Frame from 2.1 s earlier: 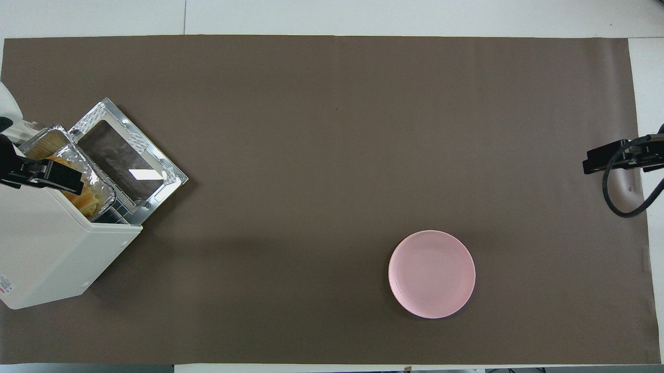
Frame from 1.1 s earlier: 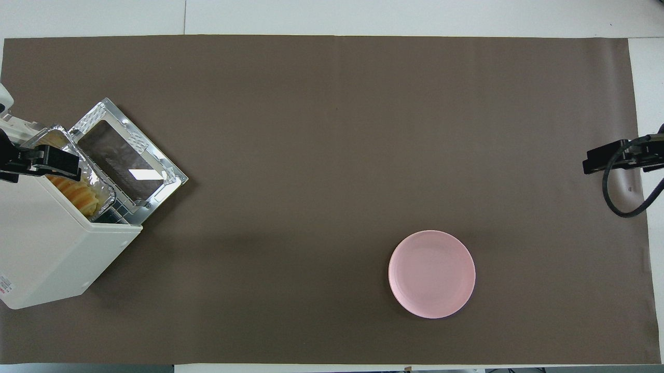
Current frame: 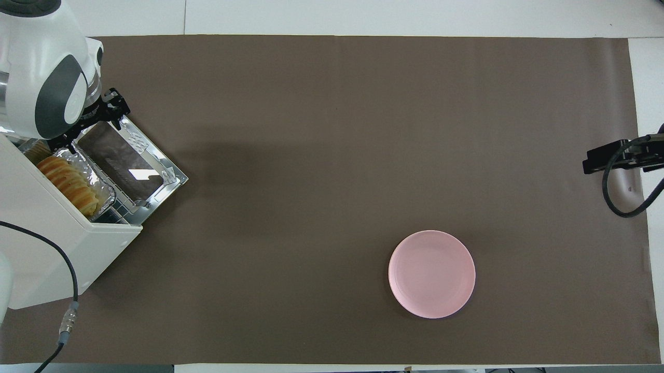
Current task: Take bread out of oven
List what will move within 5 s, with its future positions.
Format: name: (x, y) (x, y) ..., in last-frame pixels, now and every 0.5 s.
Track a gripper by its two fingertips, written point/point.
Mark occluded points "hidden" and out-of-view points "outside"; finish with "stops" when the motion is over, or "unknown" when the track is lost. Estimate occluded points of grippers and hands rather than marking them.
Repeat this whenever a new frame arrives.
aluminium foil tray: (67, 175) (67, 175) (72, 174) (100, 165) (181, 136) (299, 164) (337, 181) stops
golden bread roll: (68, 185) (68, 185) (72, 184) (99, 171) (180, 140) (297, 167) (334, 183) stops
robot's left gripper: (110, 127)/(69, 149) (122, 148)/(86, 171) (123, 156)/(92, 178) (113, 160)/(112, 161) (206, 127)/(205, 128) (327, 185)/(327, 185) (359, 192)/(356, 192) (362, 180)/(328, 184) (223, 136)/(176, 150) (102, 174)/(45, 183) (90, 205)/(30, 211)
robot's right gripper: (644, 164)/(588, 167) (644, 164)/(588, 167) (644, 164)/(588, 167) (644, 164)/(588, 167) (644, 164)/(588, 167) (644, 164)/(588, 167) (644, 164)/(588, 167) (643, 165)/(587, 167) (568, 162)/(515, 168) (454, 174)/(410, 178) (400, 193)/(362, 188)

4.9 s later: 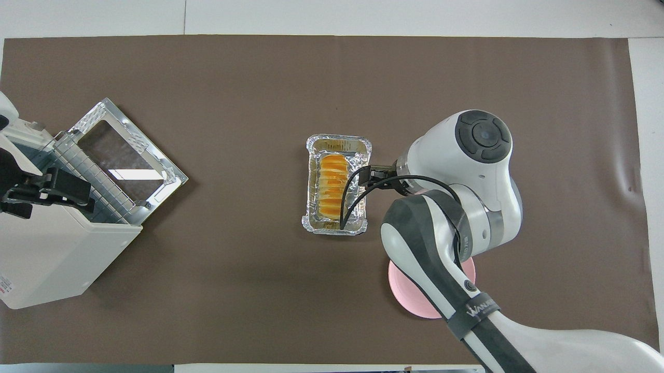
aluminium foil tray: (337, 184) (337, 184) (338, 184) (349, 179) (393, 165) (421, 166) (421, 169) stops
golden bread roll: (333, 187) (333, 187) (334, 186) (344, 181) (385, 168) (412, 169) stops
robot's left gripper: (86, 204)/(26, 211) (88, 203)/(30, 208) (93, 203)/(35, 207) stops
robot's right gripper: (409, 189)/(370, 185) (384, 204)/(349, 195) (374, 209)/(353, 201) (365, 205)/(364, 205) (425, 184)/(424, 184) (442, 191)/(442, 190) (459, 187)/(437, 184) (443, 179)/(408, 174) (434, 185)/(400, 179) (428, 192)/(399, 187) (417, 190)/(411, 189)

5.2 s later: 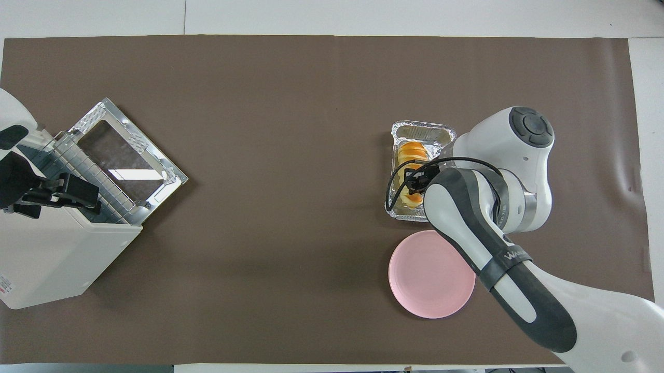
golden bread roll: (412, 173) (433, 213) (436, 279) stops
robot's right gripper: (417, 191)/(412, 190) (439, 233)/(436, 233) (443, 297)/(439, 297) (439, 297)/(435, 297) (441, 295)/(424, 293) (475, 258)/(433, 253) (537, 215)/(485, 216) (583, 171)/(530, 179) (613, 165)/(557, 170) (615, 168)/(558, 173) (620, 169)/(563, 174)

